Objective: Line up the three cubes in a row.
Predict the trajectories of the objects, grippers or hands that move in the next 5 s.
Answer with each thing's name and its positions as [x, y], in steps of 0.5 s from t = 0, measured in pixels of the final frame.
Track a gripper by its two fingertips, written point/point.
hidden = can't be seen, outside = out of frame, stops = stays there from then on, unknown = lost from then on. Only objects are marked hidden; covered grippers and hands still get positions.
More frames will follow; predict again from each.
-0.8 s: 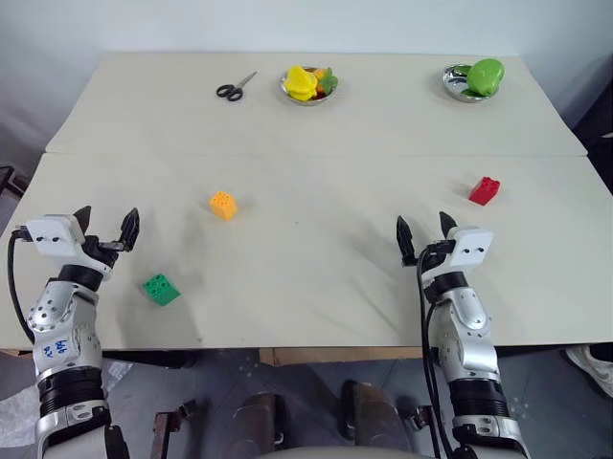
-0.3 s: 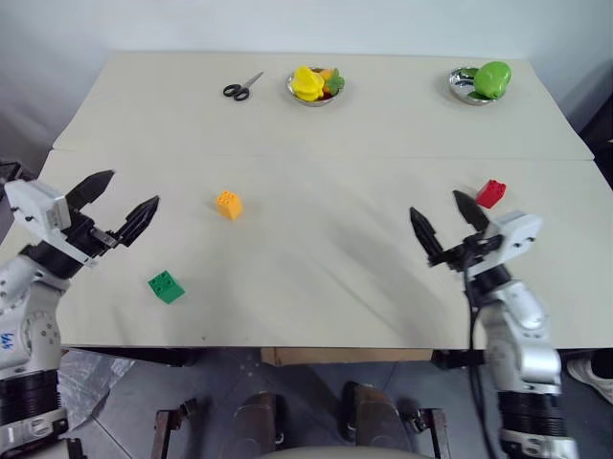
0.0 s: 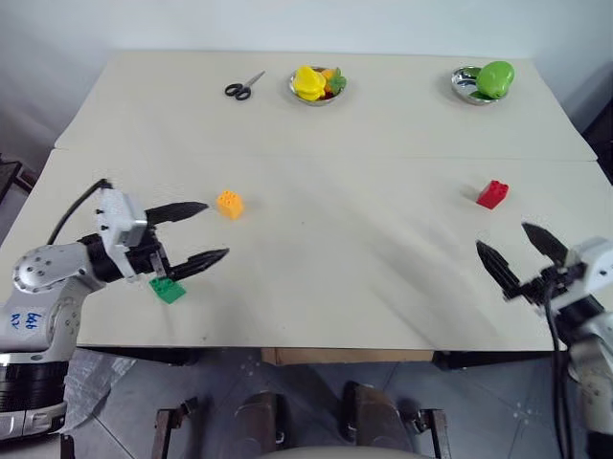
red cube: [492, 194] [482, 189] [483, 189] [456, 179] [405, 214] [381, 248] [378, 250] [379, 252] [380, 253] [391, 256] [393, 256]
green cube: [167, 287] [161, 291] [161, 291] [161, 291] [163, 290] [164, 290] [159, 292] [158, 293] [159, 293] [208, 261] [291, 241]
left gripper: [209, 206]/[230, 250] [253, 223]/[264, 271] [260, 226]/[271, 273] [259, 225]/[272, 273] [250, 226]/[264, 273] [242, 227]/[257, 274] [163, 230]/[191, 270] [145, 247]/[176, 280] [147, 268]/[176, 294] [206, 251]/[224, 270] [292, 234]/[302, 254]
right gripper: [477, 240]/[523, 223] [489, 194]/[534, 187] [472, 187]/[507, 185] [444, 177]/[460, 170] [399, 218]/[401, 200] [375, 254]/[375, 233] [382, 262]/[377, 218] [387, 280]/[380, 228] [391, 301]/[383, 246] [410, 304]/[407, 251] [427, 298]/[435, 249]

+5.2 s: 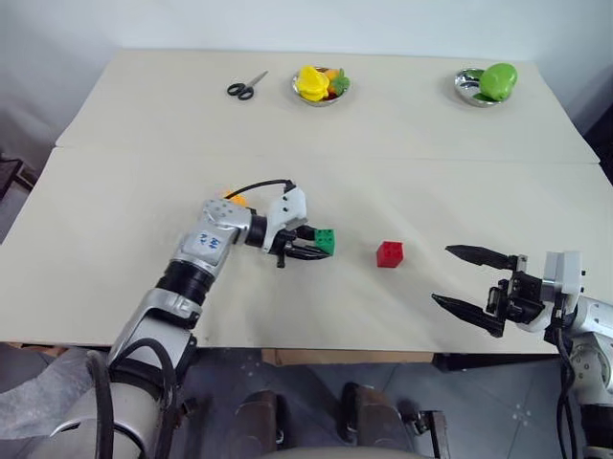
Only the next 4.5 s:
orange cube: [233, 203] [233, 203] [229, 204] [229, 205] [230, 205] [229, 206] [253, 226] [266, 244] stops
left gripper: [326, 234]/[331, 254] [330, 235]/[332, 273] [239, 230]/[254, 266] [152, 239]/[190, 263] [197, 207]/[231, 229] [222, 198]/[247, 214] [255, 220]/[262, 240] [268, 236]/[271, 257] [263, 230]/[262, 263] [189, 220]/[199, 255]
right gripper: [431, 295]/[444, 248] [428, 296]/[444, 250] [406, 278]/[420, 232] [389, 272]/[399, 224] [385, 284]/[392, 235] [380, 280]/[390, 231] [394, 294]/[404, 245] [405, 306]/[414, 257] [411, 305]/[419, 256] [427, 283]/[435, 234]

